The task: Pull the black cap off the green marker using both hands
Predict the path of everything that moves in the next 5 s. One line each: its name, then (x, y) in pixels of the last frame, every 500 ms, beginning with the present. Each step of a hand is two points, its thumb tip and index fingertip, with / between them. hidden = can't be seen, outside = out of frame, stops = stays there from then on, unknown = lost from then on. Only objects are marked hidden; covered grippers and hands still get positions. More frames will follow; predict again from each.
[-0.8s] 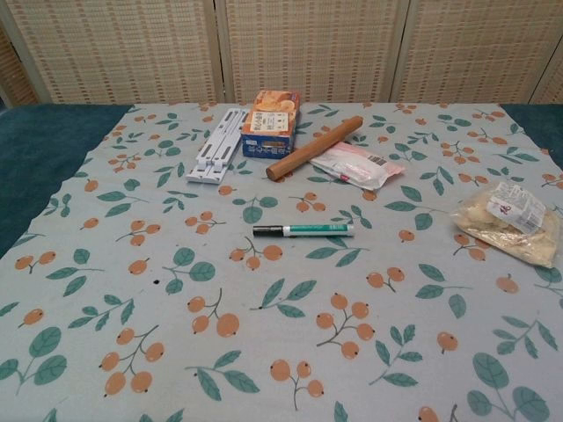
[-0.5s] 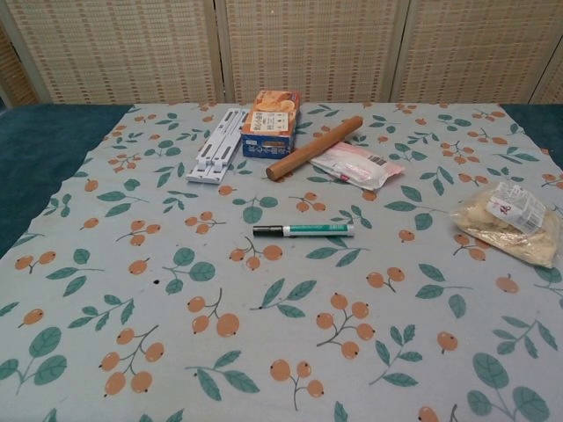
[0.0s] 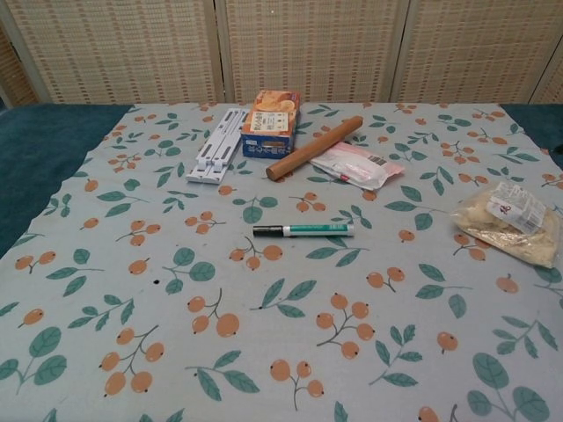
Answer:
green marker: (316, 230) (316, 230) (316, 230) (316, 232) (317, 238) (315, 238) (312, 223) (313, 217) (296, 222) (280, 225) (274, 229)
black marker cap: (268, 231) (268, 231) (268, 231) (269, 232) (270, 236) (267, 237) (259, 223) (254, 213) (237, 217) (222, 217) (216, 219)
left robot hand: outside outside outside outside outside outside outside (83, 217)/(107, 186) (170, 234)/(186, 202) (206, 226)/(216, 205) (219, 230)/(225, 212)
right robot hand: outside (363, 243)/(344, 200) (341, 244)/(329, 212) (323, 245)/(317, 225) (322, 249)/(319, 232) (319, 248)/(316, 232) (318, 233)/(313, 217) (318, 227)/(313, 210) (300, 234)/(297, 217) (284, 236)/(283, 219) (278, 240)/(276, 223)

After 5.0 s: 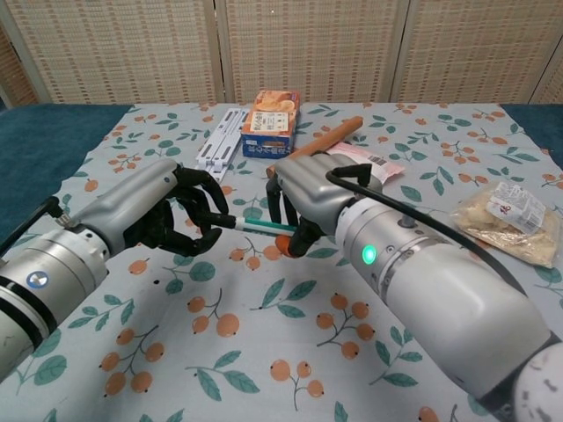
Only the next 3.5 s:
green marker: (274, 229) (271, 230) (268, 227) (267, 224) (304, 239) (330, 249) stops
black marker cap: (216, 219) (215, 218) (213, 210) (209, 203) (203, 227) (212, 243) (232, 245) (232, 245)
left robot hand: (219, 230)/(225, 212) (220, 226)/(223, 212) (216, 219)/(218, 205) (213, 213)/(216, 200) (194, 229)/(208, 207) (171, 232)/(191, 187) (153, 221)/(172, 150) outside
right robot hand: (278, 240)/(276, 223) (275, 244)/(274, 226) (276, 241)/(274, 224) (278, 237)/(276, 221) (314, 251)/(305, 227) (344, 259)/(322, 213) (357, 258)/(321, 185) outside

